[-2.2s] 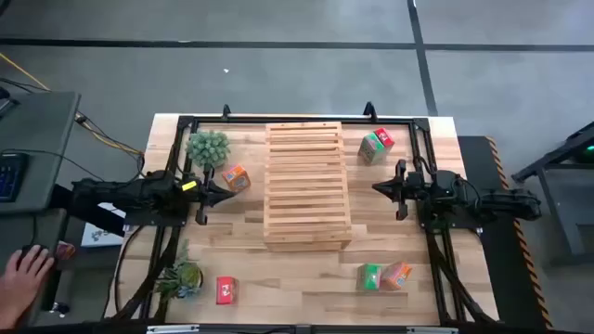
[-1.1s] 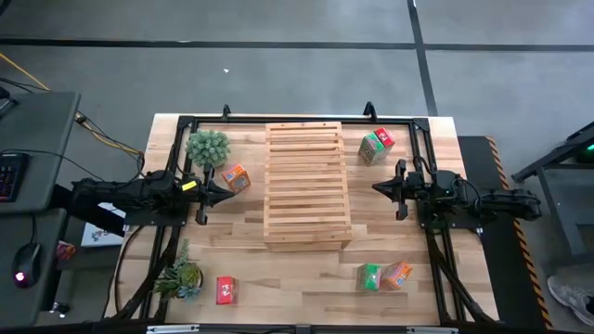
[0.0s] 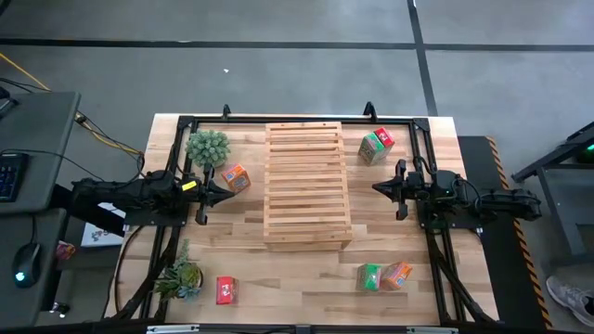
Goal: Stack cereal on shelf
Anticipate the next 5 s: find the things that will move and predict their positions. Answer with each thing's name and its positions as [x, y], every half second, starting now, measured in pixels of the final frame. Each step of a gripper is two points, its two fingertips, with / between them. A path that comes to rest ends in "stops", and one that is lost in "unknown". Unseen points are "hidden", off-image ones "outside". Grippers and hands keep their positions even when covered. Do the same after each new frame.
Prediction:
robot's right gripper: [372, 186]/[372, 186] [372, 186]/[372, 186] [372, 186]/[372, 186] [372, 186]/[372, 186] [372, 186]/[372, 186] [372, 186]/[372, 186] [372, 186]/[372, 186] [372, 186]/[372, 186] [415, 135]/[415, 135] [371, 138]/[381, 133] [365, 149]/[381, 144]

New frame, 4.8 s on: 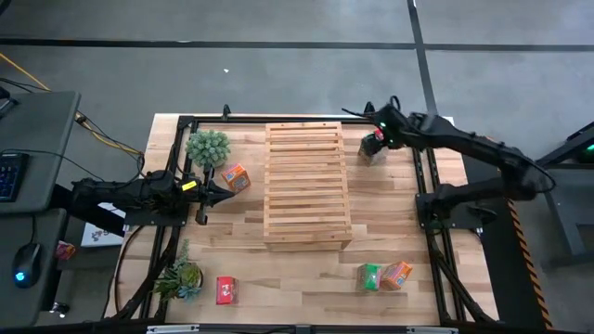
robot's right gripper: [369, 142]/[386, 136] [364, 150]/[380, 145] [366, 145]/[382, 139] [364, 145]/[380, 138] [364, 148]/[379, 141] [362, 148]/[379, 143] [361, 144]/[378, 140] [365, 149]/[381, 144] stops

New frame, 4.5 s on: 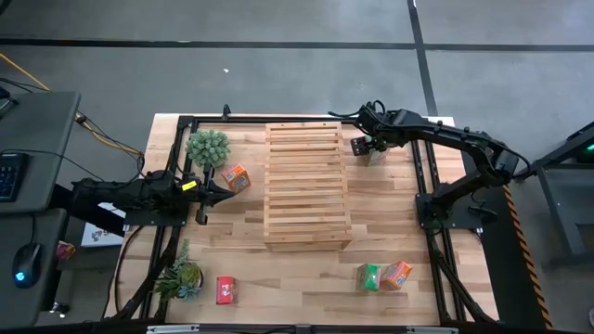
green cereal box: [372, 149] [371, 148] [370, 147] [369, 146] [355, 138] [340, 131] stops
robot's right gripper: [364, 148]/[381, 144] [363, 151]/[380, 147] [367, 150]/[376, 148] [373, 144]/[379, 143] [364, 110]/[369, 109] [345, 128]/[350, 122] [337, 130]/[341, 125] [333, 132]/[341, 123] [324, 123]/[334, 112] [355, 108]/[362, 100] [361, 126]/[362, 126]

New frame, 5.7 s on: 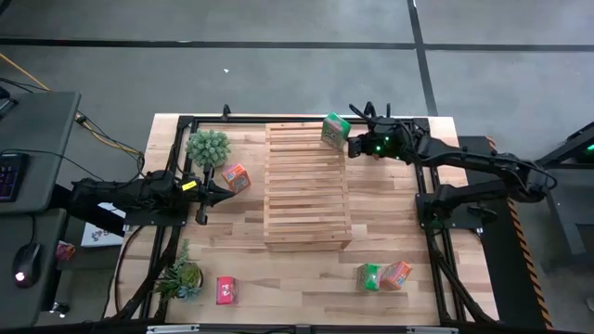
robot's left gripper: [234, 195]/[234, 195] [234, 195]/[234, 195] [234, 195]/[234, 195] [234, 195]/[234, 195] [234, 195]/[234, 195] [219, 171]/[219, 171] [231, 162]/[224, 174] [244, 151]/[237, 160] [245, 158]/[237, 168] [244, 164]/[234, 174] [245, 167]/[237, 177]
robot's right gripper: [346, 140]/[346, 140] [343, 146]/[343, 146] [342, 147]/[342, 147] [339, 165]/[339, 165] [342, 130]/[341, 128] [355, 147]/[357, 139] [366, 179]/[372, 176] [390, 248]/[404, 243] [368, 277]/[387, 276] [364, 273]/[383, 275] [362, 273]/[381, 275]

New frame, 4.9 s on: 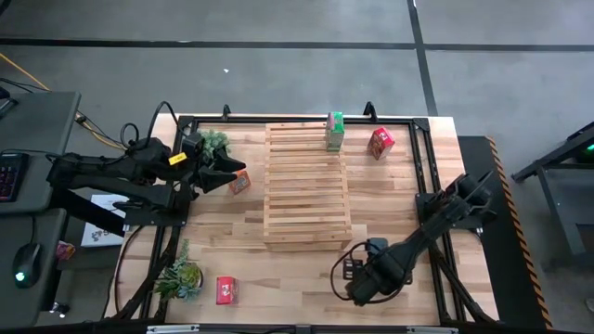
green cereal box: hidden hidden hidden [311, 231] [317, 169] [326, 155] [322, 152] [319, 148] stops
robot's right gripper: [362, 273]/[381, 275] [363, 274]/[379, 275] [360, 285]/[369, 285] [306, 232]/[311, 226] [326, 159]/[333, 155] [326, 151]/[334, 147] [322, 148]/[330, 144] [314, 144]/[329, 137] [314, 149]/[327, 138] [336, 183]/[337, 182] [324, 161]/[324, 161]

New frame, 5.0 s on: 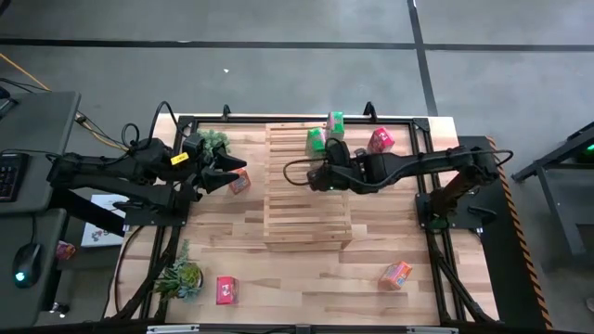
green cereal box: [316, 146] [314, 138] [312, 138] [311, 135] stops
robot's left gripper: [246, 165]/[239, 176] [246, 164]/[239, 176] [246, 164]/[240, 175] [247, 164]/[241, 175] [249, 159]/[246, 169] [255, 156]/[254, 167] [237, 179]/[240, 191] [230, 166]/[240, 179] [231, 164]/[241, 179] [230, 169]/[239, 183] [231, 175]/[237, 183]
robot's right gripper: [324, 161]/[324, 161] [323, 152]/[323, 152] [313, 163]/[313, 163] [310, 147]/[310, 147] [304, 160]/[304, 160] [334, 166]/[334, 166] [338, 167]/[338, 167] stops

